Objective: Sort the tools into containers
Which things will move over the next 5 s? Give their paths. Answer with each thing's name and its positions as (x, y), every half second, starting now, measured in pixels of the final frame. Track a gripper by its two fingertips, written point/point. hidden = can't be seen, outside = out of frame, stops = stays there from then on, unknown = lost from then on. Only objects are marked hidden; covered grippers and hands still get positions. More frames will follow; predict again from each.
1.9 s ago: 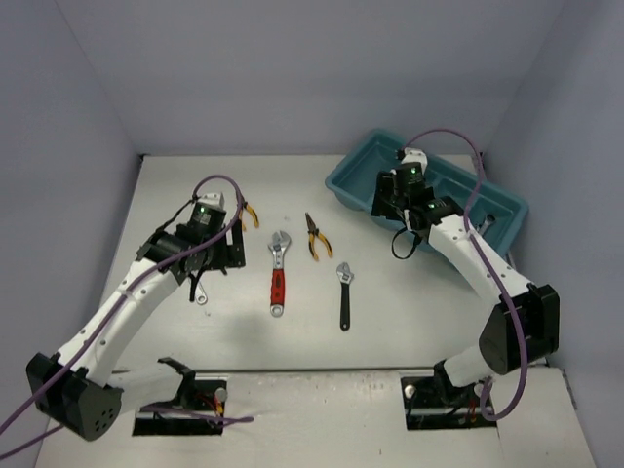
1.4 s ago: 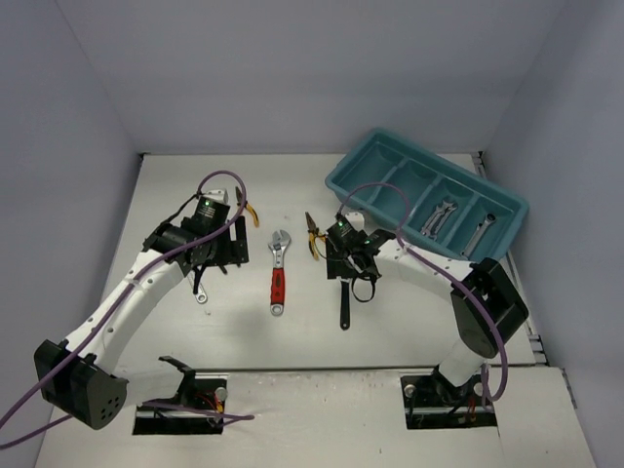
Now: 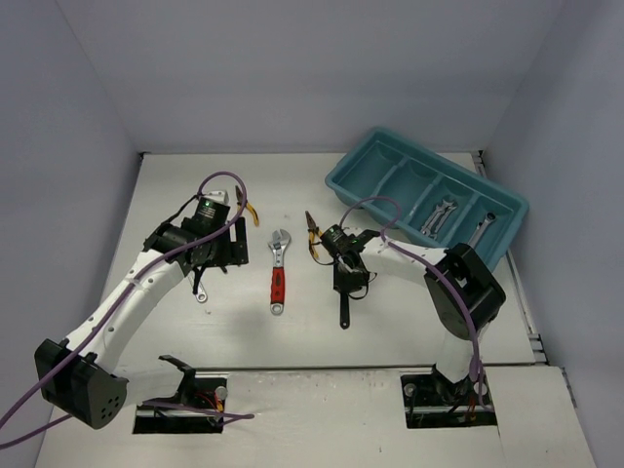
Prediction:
black-handled adjustable wrench: (344, 293) (345, 291) (361, 258) (389, 196) (405, 199) stops
robot's left gripper: (208, 260)/(242, 257) (205, 262)/(239, 259) (204, 261)/(238, 259) (204, 261)/(238, 258) (201, 267)/(235, 264) (209, 274)/(242, 270) (242, 267)/(273, 264) (264, 257)/(284, 256) (275, 256)/(285, 256) (277, 257)/(285, 257) (279, 267)/(287, 267)
robot's right gripper: (341, 292)/(348, 292) (341, 290)/(348, 289) (355, 261)/(362, 261) (387, 192)/(394, 194) (408, 186)/(414, 189) (399, 180)/(415, 186) (427, 183)/(448, 191) (421, 230)/(442, 237) (417, 238)/(438, 246) (394, 238)/(414, 245) (349, 235)/(368, 241)

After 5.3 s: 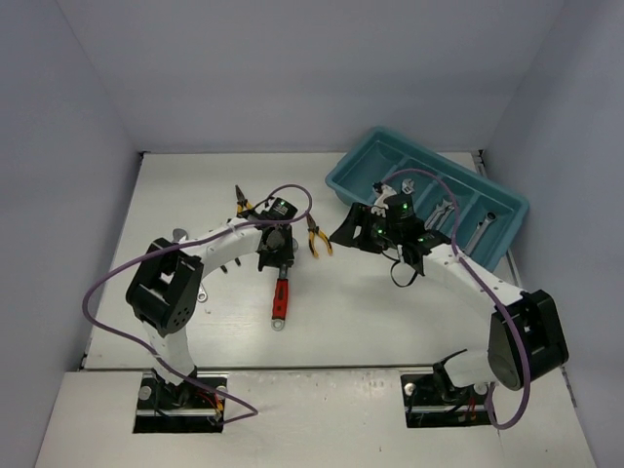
red-handled adjustable wrench: (283, 282) (285, 279) (286, 276) (286, 277) (286, 278) (303, 255) (366, 196) (403, 181) (406, 194) stops
robot's left gripper: (281, 266)/(289, 266) (282, 264)/(290, 263) (283, 258)/(292, 258) (287, 259)/(295, 259) (285, 261)/(293, 262) (265, 244)/(294, 245) (212, 248)/(246, 243) (197, 263)/(231, 255) (197, 264)/(230, 256) (195, 265)/(229, 257) (188, 273)/(222, 264)
robot's right gripper: (331, 238)/(349, 243) (312, 244)/(328, 247) (292, 243)/(307, 245) (285, 241)/(299, 242) (281, 245)/(285, 245) (290, 236)/(294, 236) (391, 149)/(395, 151) (424, 155)/(426, 159) (418, 168)/(426, 179) (409, 165)/(426, 180) (403, 168)/(427, 179)

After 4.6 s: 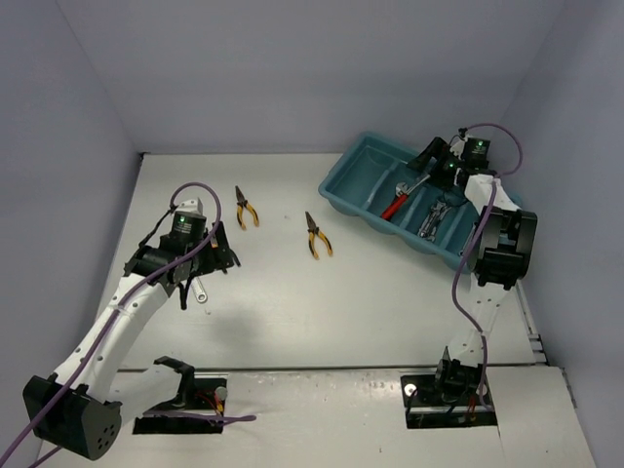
silver adjustable wrench: (188, 264) (188, 264) (188, 264) (188, 266) (201, 276) (236, 293) (269, 302) (274, 296) (275, 290) (276, 288) (287, 269)
orange and black pliers: (222, 252) (222, 252) (222, 252) (222, 252) (222, 252) (228, 252) (235, 251) (235, 251) hidden hidden hidden
robot's left gripper: (194, 266)/(228, 258) (186, 274)/(220, 264) (170, 283)/(195, 271) (172, 263)/(189, 254) (182, 257)/(188, 253) (227, 291)/(234, 289) (267, 287)/(274, 287) (273, 281)/(280, 281) (274, 274)/(281, 274) (276, 272)/(283, 272) (263, 260)/(285, 260)
robot's right gripper: (407, 166)/(425, 180) (406, 164)/(430, 176) (387, 168)/(415, 174) (371, 214)/(398, 217) (369, 220)/(396, 223) (345, 236)/(371, 235) (330, 242)/(355, 243) (302, 257)/(324, 261) (279, 252)/(300, 256) (275, 258)/(284, 259) (283, 243)/(287, 243)

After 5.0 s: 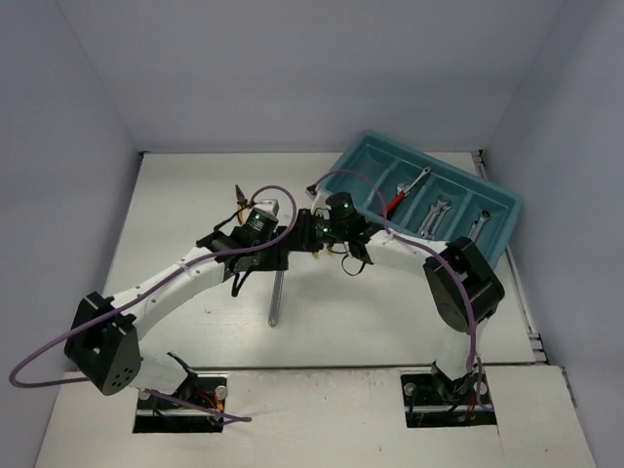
silver adjustable wrench: (280, 275) (385, 184) (398, 183) (403, 190) stops
robot's left gripper: (266, 263)/(285, 263) (215, 249)/(248, 243) (203, 261)/(236, 253) (205, 264)/(238, 257) (202, 267)/(235, 258) (203, 268)/(235, 259) (200, 267)/(232, 259) (196, 267)/(229, 258) (194, 271)/(227, 263) stops
robot's right gripper: (280, 246)/(283, 247) (399, 159)/(403, 162) (430, 155)/(433, 158) (414, 164)/(418, 168) (412, 169)/(426, 183) (415, 159)/(435, 171) (345, 186)/(368, 186) (307, 246)/(334, 236) (304, 245)/(329, 237) (304, 247)/(329, 239) (302, 237)/(321, 231)

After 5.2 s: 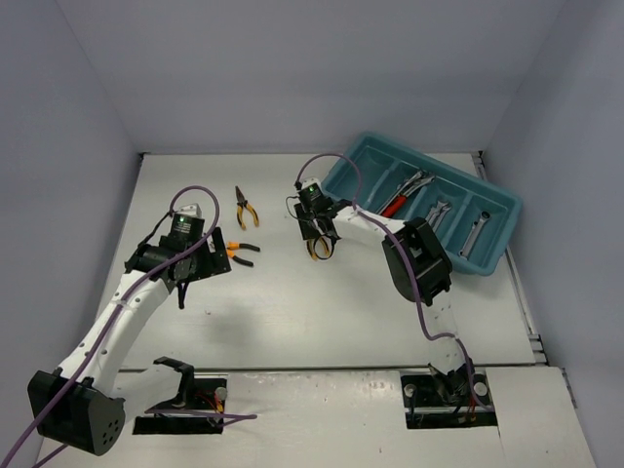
yellow needle-nose pliers: (315, 237) (313, 219) (353, 181) (354, 186) (354, 189) (354, 190) (354, 190) (354, 190) (354, 190) hidden hidden
orange and black pliers: (235, 251) (235, 251) (235, 251) (235, 251) (235, 251) (235, 251) (235, 251) (238, 249) (250, 230) (268, 219) (274, 219)
robot's left gripper: (192, 274)/(225, 266) (191, 274)/(224, 266) (191, 275)/(224, 266) (188, 278)/(221, 269) (183, 276)/(216, 267) (202, 280)/(228, 265) (224, 264)/(241, 252) (233, 260)/(237, 258) (239, 235)/(243, 233) (260, 225)/(265, 226) (271, 226)/(276, 227)
robot's right gripper: (306, 234)/(316, 231) (305, 231)/(315, 228) (347, 155)/(358, 158) (353, 180)/(365, 184) (337, 162)/(362, 164) (346, 206)/(374, 203) (359, 227)/(387, 225) (355, 231)/(382, 228) (327, 222)/(350, 217) (292, 201)/(311, 197) (270, 210)/(288, 206)

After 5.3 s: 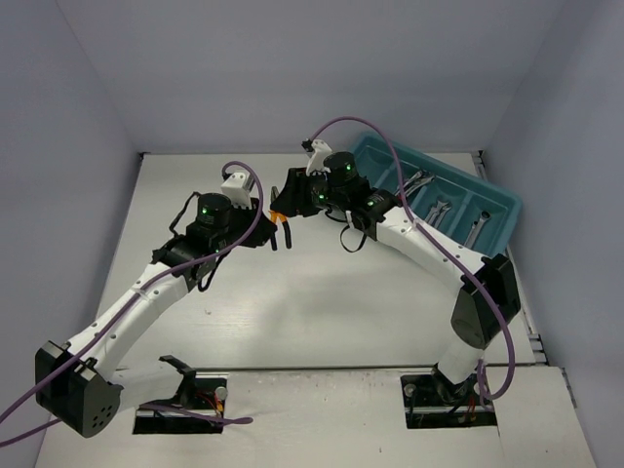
orange and black pliers: (278, 219) (280, 217) (322, 196) (355, 181) (356, 185) (357, 186) (357, 186) (357, 186) hidden hidden hidden
yellow needle-nose pliers: hidden hidden hidden (245, 209) (245, 209) (245, 209) (245, 208) (250, 211) (287, 208) (300, 211) (305, 214)
robot's left gripper: (271, 225)/(275, 226) (269, 225)/(275, 226) (224, 234)/(257, 231) (204, 253)/(237, 246) (214, 246)/(246, 239) (225, 225)/(249, 219) (234, 219)/(242, 217) (240, 227)/(244, 226) (273, 210)/(277, 210) (295, 217)/(298, 218) (296, 221)/(299, 222)
robot's right gripper: (272, 206)/(284, 204) (271, 205)/(276, 204) (324, 170)/(329, 170) (356, 169)/(361, 170) (355, 164)/(375, 171) (388, 136)/(415, 142) (381, 193)/(406, 199) (369, 193)/(394, 197) (317, 190)/(340, 187) (296, 192)/(320, 190) (292, 197)/(310, 196)

